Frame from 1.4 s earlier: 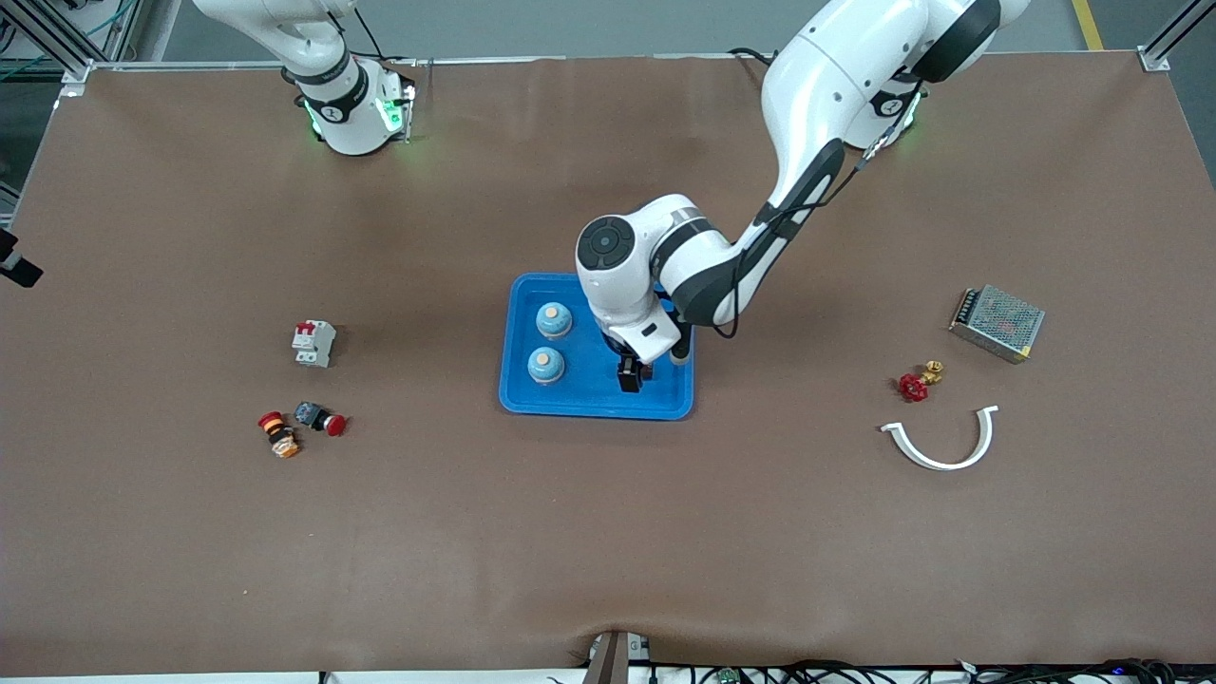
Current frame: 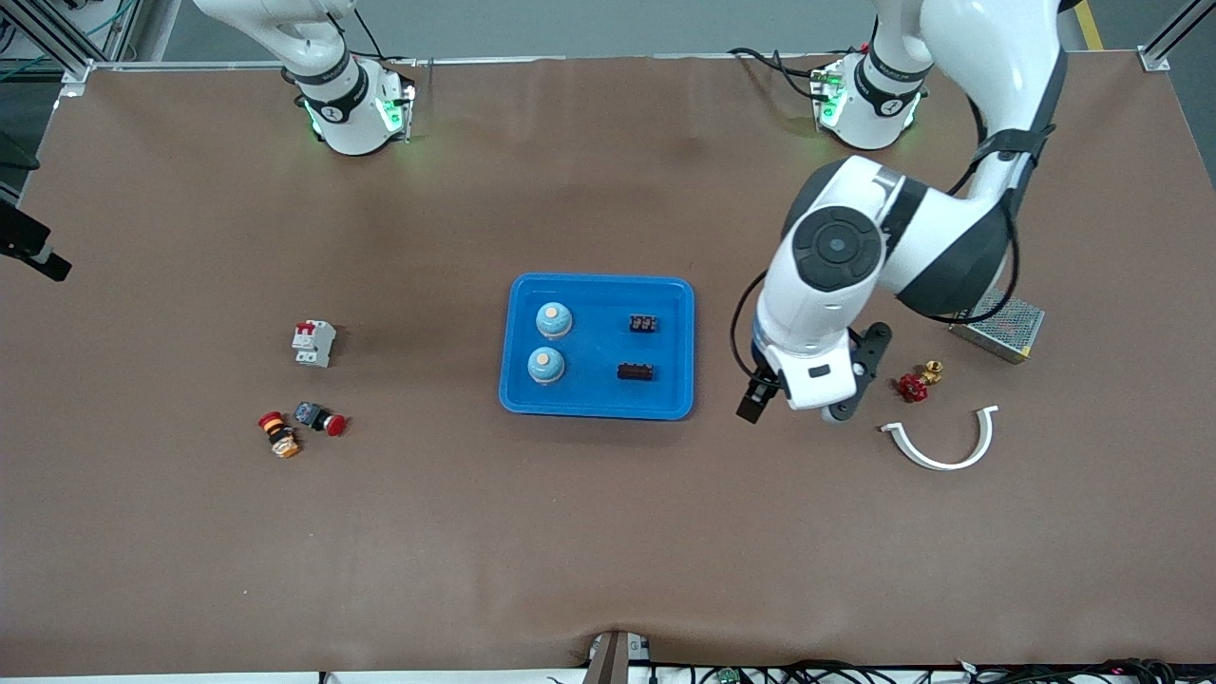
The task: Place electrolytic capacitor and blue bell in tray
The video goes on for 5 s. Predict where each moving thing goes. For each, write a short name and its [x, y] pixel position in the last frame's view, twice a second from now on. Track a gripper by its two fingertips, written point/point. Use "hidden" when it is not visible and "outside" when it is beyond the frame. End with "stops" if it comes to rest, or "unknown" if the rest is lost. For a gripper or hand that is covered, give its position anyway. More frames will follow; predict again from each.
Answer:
robot's left gripper: [753, 408]/[782, 355] [775, 410]/[820, 366] [853, 420]/[913, 393] [922, 423]/[987, 404] [1002, 421]/[1070, 410] [1040, 416]/[1110, 407] [1042, 403]/[1115, 395] [1015, 374]/[1093, 367] [1031, 308]/[1114, 302] [1052, 225]/[1142, 223] [1011, 206]/[1095, 208]
robot's right gripper: outside/[66, 275] outside/[55, 271] outside/[73, 306] outside/[77, 334] outside/[77, 335] [7, 340]/[86, 343] stops

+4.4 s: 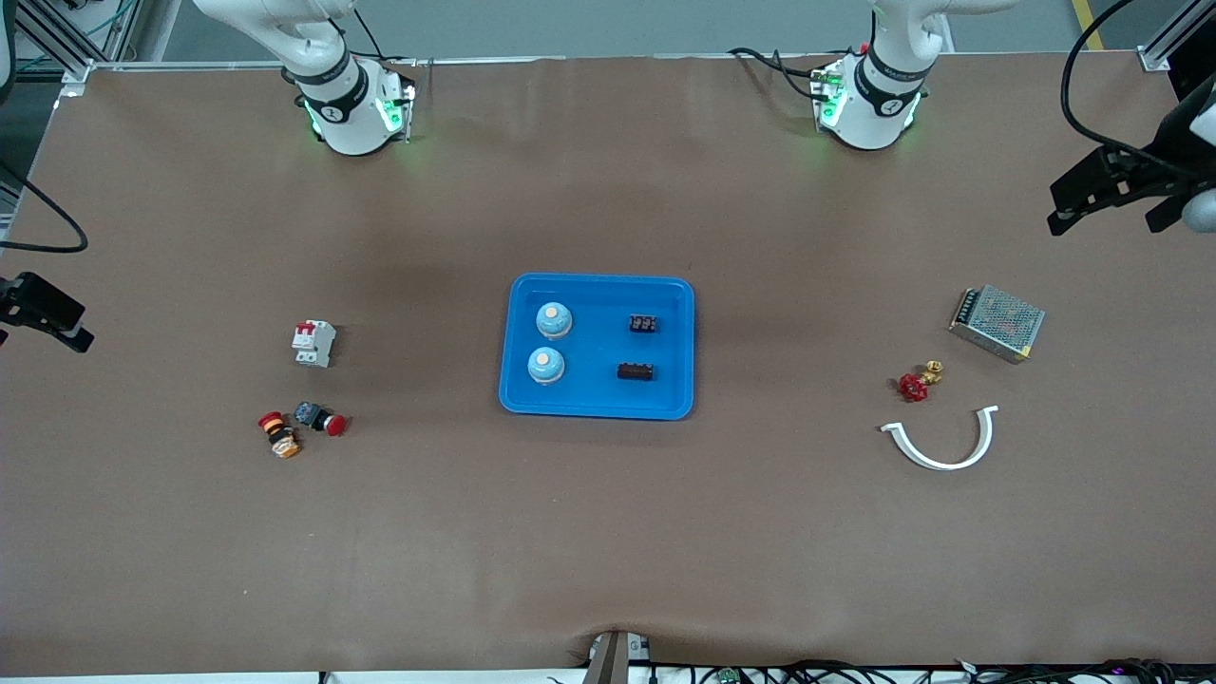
robot's left gripper: [1054, 230]/[1144, 227] [1016, 209]/[1101, 210] [999, 219]/[1082, 221] [993, 244]/[1074, 246] [1015, 263]/[1098, 262] [1028, 272]/[1113, 270] [1037, 281]/[1123, 279] [1029, 281]/[1115, 280] [1018, 279]/[1104, 279] [1008, 274]/[1093, 275] [1003, 265]/[1086, 265]

